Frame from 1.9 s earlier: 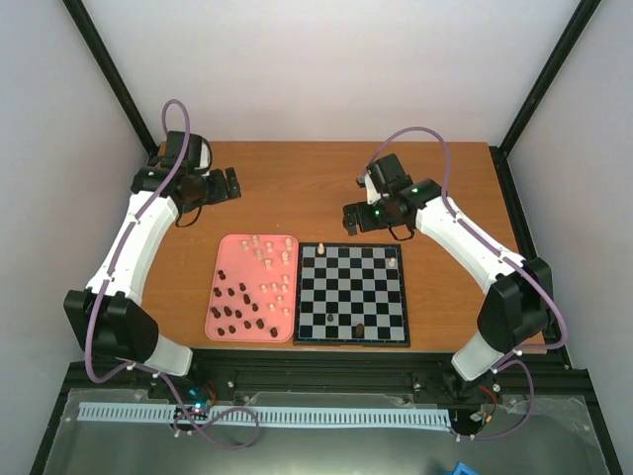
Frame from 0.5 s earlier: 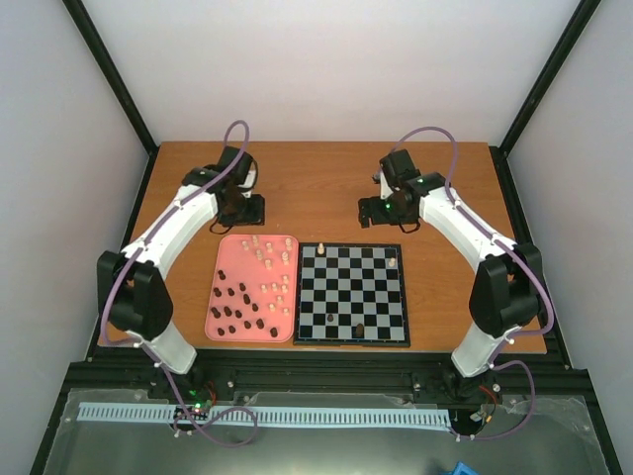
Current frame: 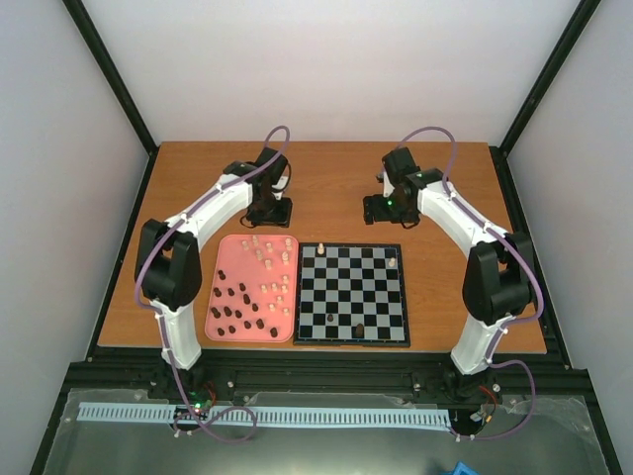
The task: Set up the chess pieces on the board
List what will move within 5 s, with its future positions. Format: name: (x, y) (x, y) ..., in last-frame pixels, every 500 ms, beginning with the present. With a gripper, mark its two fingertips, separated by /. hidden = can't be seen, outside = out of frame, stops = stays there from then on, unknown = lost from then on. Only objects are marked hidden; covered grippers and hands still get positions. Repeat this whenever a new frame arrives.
white chess king: (288, 243) (288, 243) (288, 243) (288, 243) (288, 243) (288, 243) (289, 235) (308, 227) (336, 226) (347, 240) (343, 242)
robot's left gripper: (272, 223)/(289, 225) (277, 231)/(293, 233) (282, 239)/(297, 241) (284, 236)/(297, 237) (284, 239)/(295, 240) (285, 242)/(292, 243) (287, 242)/(291, 243) (297, 221)/(301, 222) (331, 220)/(335, 221) (344, 236)/(347, 238) (341, 238)/(345, 240)
robot's right gripper: (365, 218)/(396, 217) (370, 222)/(400, 221) (371, 224)/(401, 224) (372, 224)/(402, 223) (373, 228)/(403, 227) (373, 228)/(403, 227) (373, 228)/(403, 227) (377, 225)/(407, 225) (384, 226)/(415, 228) (392, 223)/(423, 226) (393, 225)/(423, 228)

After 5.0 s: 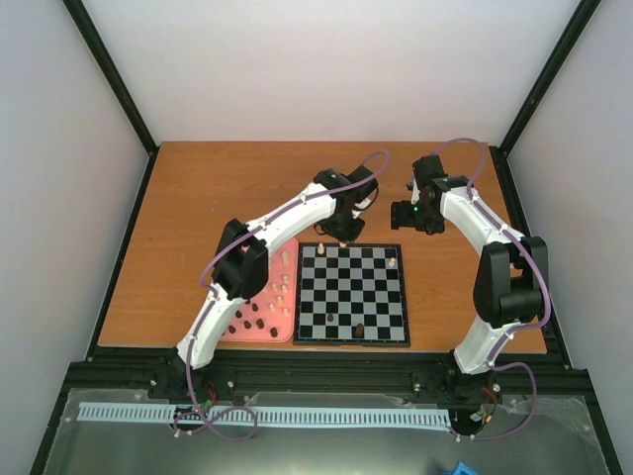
robot's left gripper: (341, 238)/(345, 240) (341, 241)/(345, 244) (341, 243)/(345, 245) (340, 243)/(347, 247) (331, 234)/(352, 246) (267, 181)/(297, 188) (246, 213)/(265, 214) (249, 230)/(268, 231) (249, 235)/(266, 236) (250, 239)/(262, 239) (252, 239)/(257, 239)
robot's right gripper: (393, 225)/(424, 228) (394, 227)/(424, 230) (395, 230)/(426, 233) (395, 231)/(426, 235) (393, 230)/(425, 234) (392, 231)/(423, 234) (392, 234)/(422, 237) stops

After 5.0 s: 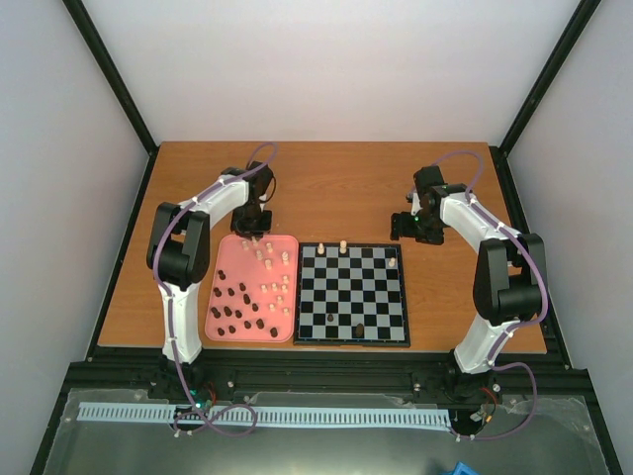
white chess bishop: (255, 241) (279, 237) (312, 231) (330, 231) (332, 240) (329, 251) stops
robot's left gripper: (253, 239)/(257, 239) (253, 228)/(257, 229) (311, 210)/(315, 211) (332, 230)/(335, 231) (334, 238)/(337, 239) (330, 250)/(334, 251) (333, 247)/(337, 248) (333, 247)/(336, 248) (333, 246)/(337, 247) (330, 245)/(339, 248) (327, 232)/(341, 237)

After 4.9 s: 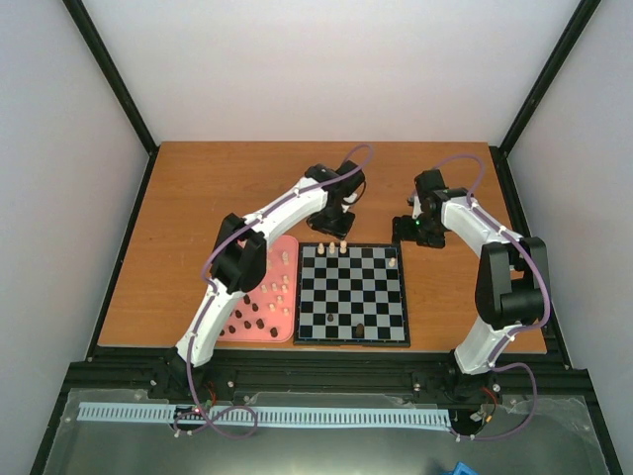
white chess rook: hidden (245, 245) (245, 245) (245, 245) (245, 245) (245, 245) (245, 245) (256, 235) (299, 230) (303, 243) (307, 248)
robot's left gripper: (328, 233)/(342, 239) (282, 219)/(298, 222) (246, 230)/(260, 230) (237, 234)/(251, 233) (243, 240)/(253, 238) (242, 246)/(251, 244) (244, 246)/(247, 246) (256, 231)/(259, 230) (302, 233)/(305, 233) (307, 247)/(310, 247) (308, 249)/(311, 250)

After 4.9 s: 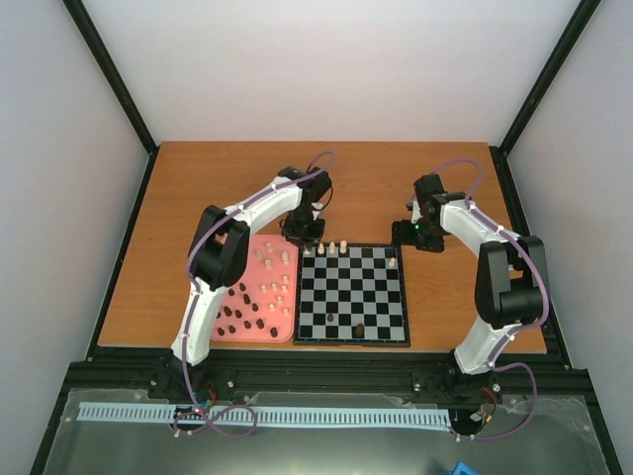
white chess queen: (285, 257) (285, 257) (285, 257) (285, 257) (285, 257) (285, 257) (285, 257) (285, 257) (283, 250) (318, 221) (349, 215)
robot's left gripper: (307, 250)/(310, 251) (308, 249)/(311, 249) (304, 247)/(313, 249) (294, 230)/(311, 233) (271, 246)/(285, 248) (281, 249)/(294, 251) (283, 253)/(294, 254) (285, 257)/(292, 258) (283, 250)/(287, 251) (311, 213)/(315, 213) (351, 211)/(356, 211)

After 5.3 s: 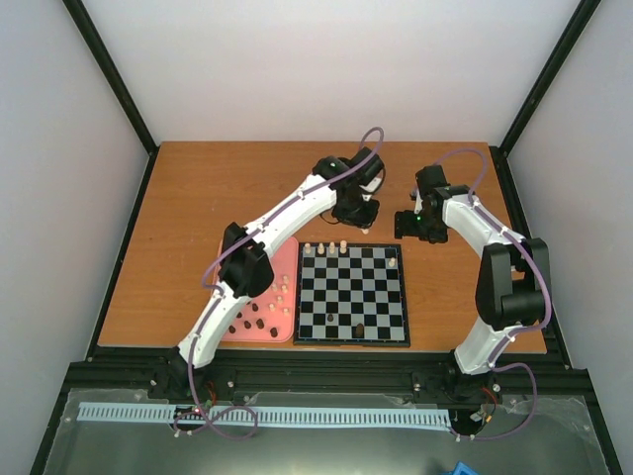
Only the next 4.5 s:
white chess queen: (365, 228) (359, 237) (357, 242) (357, 244) (356, 246) (355, 247) (355, 247) (355, 247) (355, 247) hidden
robot's left gripper: (362, 225)/(367, 226) (357, 236)/(361, 238) (356, 241)/(360, 242) (357, 243)/(361, 245) (355, 243)/(363, 245) (353, 241)/(366, 246) (351, 223)/(376, 232) (246, 162)/(285, 163) (183, 207)/(220, 199) (180, 218)/(217, 205)
robot's right gripper: (396, 235)/(427, 238) (397, 235)/(428, 239) (397, 239)/(428, 243) (397, 240)/(428, 243) (397, 240)/(427, 244) (397, 240)/(427, 244) (396, 236)/(426, 240) (389, 220)/(419, 224) (310, 215)/(339, 208) (259, 238)/(284, 228)

